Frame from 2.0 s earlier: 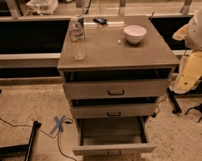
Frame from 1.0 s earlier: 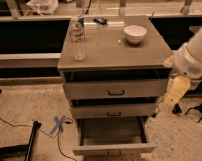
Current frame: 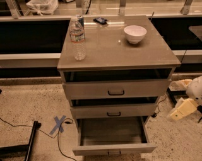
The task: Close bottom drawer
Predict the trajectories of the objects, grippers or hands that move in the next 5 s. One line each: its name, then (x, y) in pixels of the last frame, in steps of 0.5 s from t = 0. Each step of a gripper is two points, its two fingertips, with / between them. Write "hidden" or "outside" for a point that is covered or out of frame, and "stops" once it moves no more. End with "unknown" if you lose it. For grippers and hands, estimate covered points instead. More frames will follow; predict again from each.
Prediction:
white gripper with yellow fingers: (175, 83)/(168, 119) (180, 100)/(170, 129) (181, 109)/(171, 136) (177, 113)/(168, 141) (169, 118)/(160, 146) (161, 122)/(151, 151) (157, 124)/(147, 153) (143, 134)/(141, 150) (139, 145)/(139, 147) (137, 144)/(137, 147) (136, 145)/(136, 147)

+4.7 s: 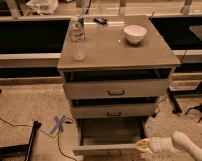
grey drawer with black handle: (113, 137) (113, 137) (113, 137) (113, 137) (113, 137) (113, 137) (113, 137) (113, 137) (113, 134) (113, 132) (112, 128)
white gripper with yellow fingers: (136, 144)/(136, 147) (136, 145)/(136, 147) (135, 146)/(135, 148) (137, 147)/(137, 149) (137, 149)/(137, 151) (135, 151)/(135, 153) (133, 151)/(133, 153) (131, 150)/(131, 153) (128, 147)/(128, 149) (125, 144)/(125, 146) (123, 140)/(123, 142)

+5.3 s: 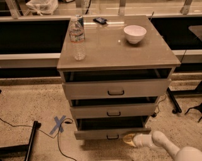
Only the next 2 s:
grey drawer with black handle: (112, 125) (112, 122) (111, 120) stops
white gripper with yellow fingers: (123, 138)/(123, 140) (122, 133)/(122, 135) (122, 127)/(122, 129) stops

